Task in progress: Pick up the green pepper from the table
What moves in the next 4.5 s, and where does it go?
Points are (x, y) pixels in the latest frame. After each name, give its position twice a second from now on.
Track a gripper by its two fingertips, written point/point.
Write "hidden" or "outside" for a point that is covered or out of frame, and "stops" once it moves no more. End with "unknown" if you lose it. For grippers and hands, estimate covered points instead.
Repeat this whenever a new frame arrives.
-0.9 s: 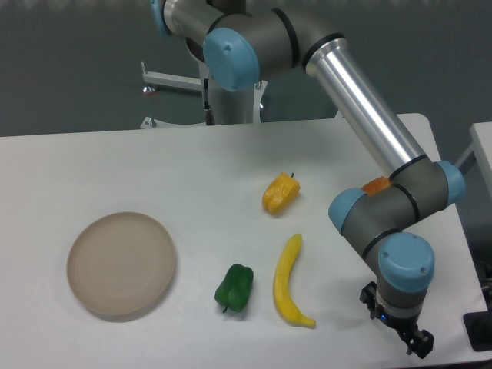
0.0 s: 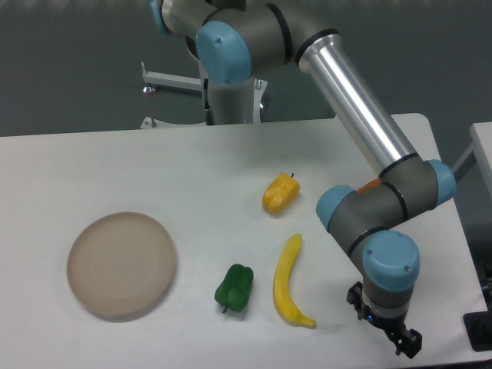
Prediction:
green pepper: (234, 288) (234, 288) (234, 288) (234, 288) (234, 288) (234, 288) (234, 288) (235, 289) (249, 289) (290, 280)
gripper: (399, 351)/(364, 318) (380, 303)/(342, 276) (333, 280)/(289, 267) (290, 285)/(247, 276) (264, 290)/(222, 278) (257, 291)/(216, 278) (256, 290)/(217, 275) (248, 290)/(224, 281) (249, 291)/(234, 286) (315, 276)/(299, 269)

